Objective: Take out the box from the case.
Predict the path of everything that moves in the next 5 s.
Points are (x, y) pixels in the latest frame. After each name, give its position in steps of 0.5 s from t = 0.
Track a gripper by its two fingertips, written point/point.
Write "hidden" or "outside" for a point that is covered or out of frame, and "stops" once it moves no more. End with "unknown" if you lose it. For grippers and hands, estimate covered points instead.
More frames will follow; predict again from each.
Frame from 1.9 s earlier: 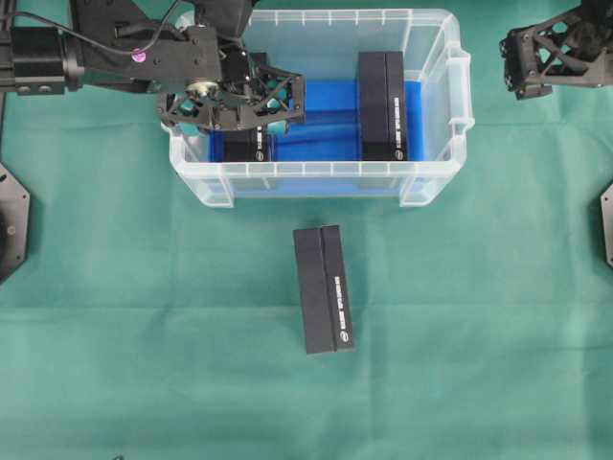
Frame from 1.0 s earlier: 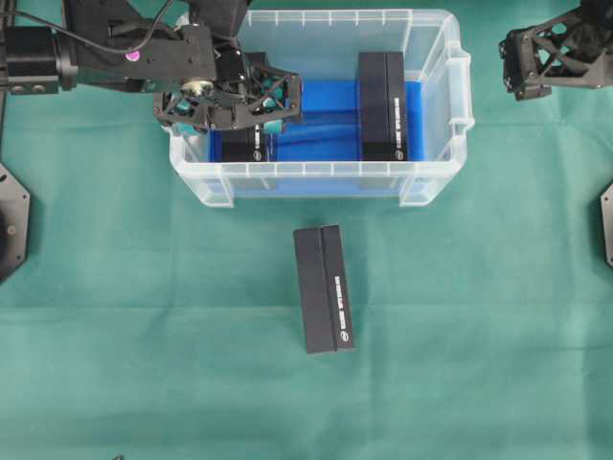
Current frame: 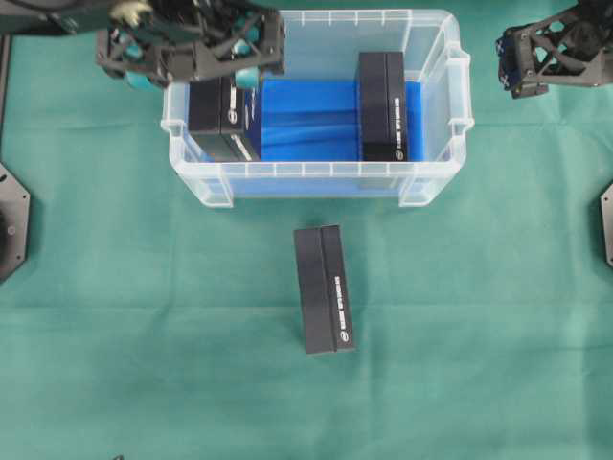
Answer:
black cardboard box: (224, 94) (222, 90) (220, 87) (219, 86) (219, 86) (219, 86) (219, 86) (217, 121) (209, 216) (210, 246) (212, 265)
robot's left gripper: (195, 68)/(245, 68) (190, 53)/(242, 53) (189, 53)/(242, 53) (189, 53)/(242, 53) (189, 53)/(242, 52) (189, 53)/(242, 53) (189, 52)/(242, 52) (186, 104)/(240, 105) (173, 208)/(228, 208) (165, 265)/(221, 266) (185, 271)/(237, 273)

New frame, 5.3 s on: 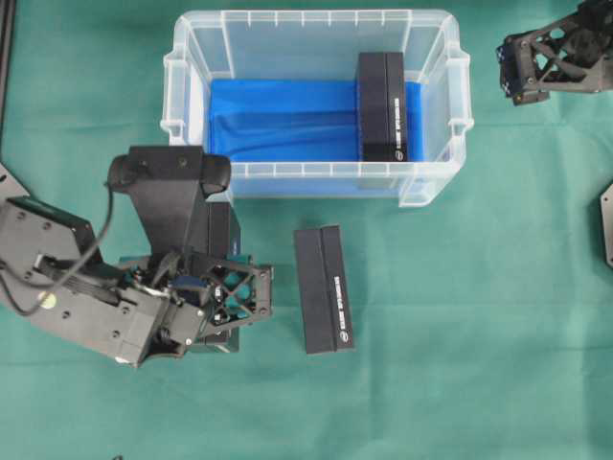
black cardboard box: (213, 275) (221, 285) (227, 294) (226, 298) stops
robot's left gripper: (176, 275)/(225, 275) (190, 288)/(233, 288) (197, 292)/(239, 293) (185, 294)/(255, 296) (186, 296)/(256, 297) (183, 290)/(261, 290) (172, 282)/(259, 284) (84, 297)/(171, 298) (20, 288)/(105, 287) (13, 200)/(98, 199) outside/(83, 99)

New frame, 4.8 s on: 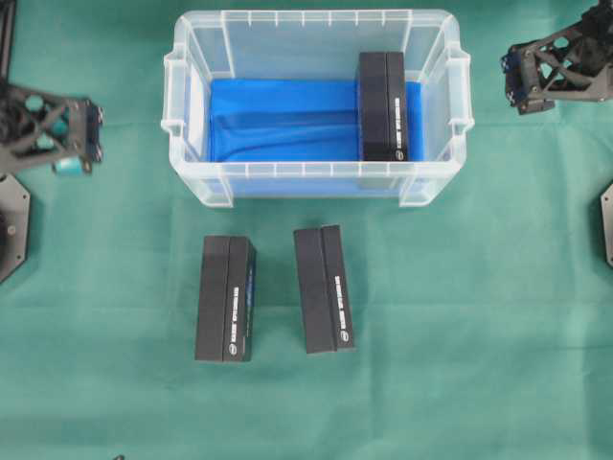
robot's left gripper: (6, 135)/(91, 135) outside/(84, 88) (11, 92)/(95, 93) (11, 93)/(94, 95) (3, 97)/(84, 98) stops
robot's right gripper: (508, 83)/(579, 79) (508, 82)/(579, 80) (486, 84)/(557, 84) (389, 90)/(461, 86) (350, 93)/(423, 91) (352, 93)/(424, 91) (352, 93)/(424, 91) (352, 93)/(424, 91) (352, 91)/(424, 88) (354, 91)/(426, 88) (357, 94)/(425, 93)

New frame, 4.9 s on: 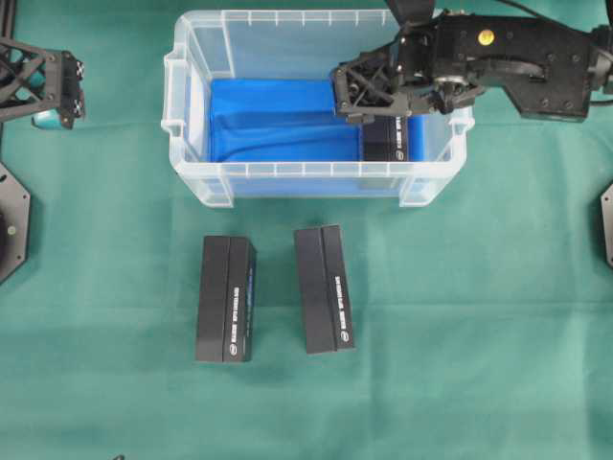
black cardboard box: (383, 112) (383, 112) (383, 112) (386, 112) (386, 111) (390, 106) (400, 93) (408, 76) (412, 68) stops
robot's right gripper: (358, 93)/(427, 91) (352, 99)/(418, 98) (350, 104)/(415, 103) (360, 103)/(406, 103) (361, 102)/(407, 103) (366, 95)/(414, 97) (379, 59)/(433, 64) (385, 34)/(444, 40) (390, 21)/(450, 27) stops

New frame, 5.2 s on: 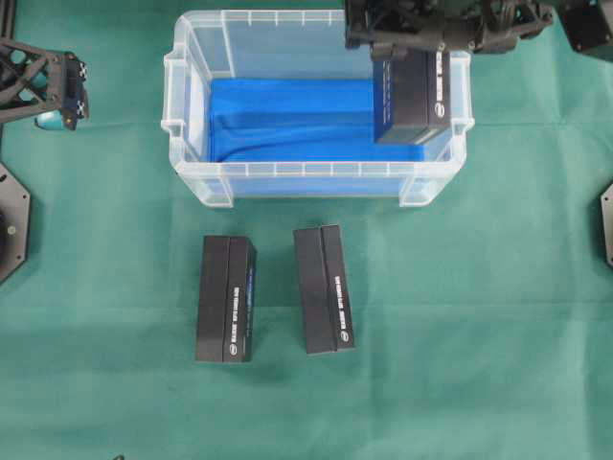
black cardboard box: (412, 73) (428, 133) (435, 244) (434, 267) (415, 294) (412, 305) (414, 306) (414, 306) (415, 306) (416, 306) (415, 300)
robot's right gripper: (387, 29)/(448, 34) (397, 116)/(461, 113) (408, 222)/(474, 221) (406, 245)/(471, 245) (390, 274)/(449, 276) (391, 288)/(441, 291) (396, 290)/(444, 292) (399, 291)/(447, 293) (398, 290)/(446, 292) (399, 290)/(447, 292) (391, 283)/(458, 286)

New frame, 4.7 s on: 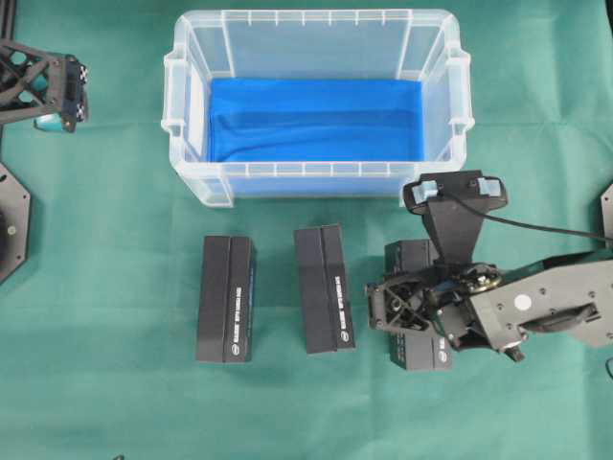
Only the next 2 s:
robot's right gripper: (400, 288)/(448, 291) (392, 278)/(462, 281) (386, 267)/(459, 273) (407, 243)/(491, 248) (436, 251)/(520, 257)

